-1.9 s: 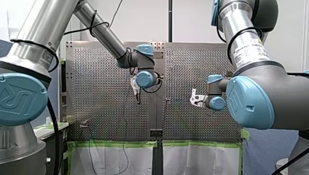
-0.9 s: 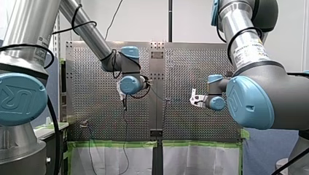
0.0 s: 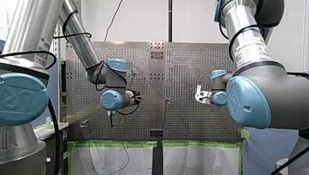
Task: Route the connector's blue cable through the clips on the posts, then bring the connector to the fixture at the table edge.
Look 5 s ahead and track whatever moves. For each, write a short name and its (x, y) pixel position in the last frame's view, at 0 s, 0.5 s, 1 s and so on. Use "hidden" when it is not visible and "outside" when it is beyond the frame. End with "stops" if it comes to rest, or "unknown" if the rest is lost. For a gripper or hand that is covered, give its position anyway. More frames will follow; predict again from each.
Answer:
thin blue cable: (127, 116) (130, 112) (133, 108) (135, 106) (137, 105) stops
robot's left gripper: (138, 97) (131, 105) stops
robot's right gripper: (208, 98) (211, 85) (221, 72) (229, 72) (235, 71) (234, 71) (231, 74) (232, 73) (232, 73) stops

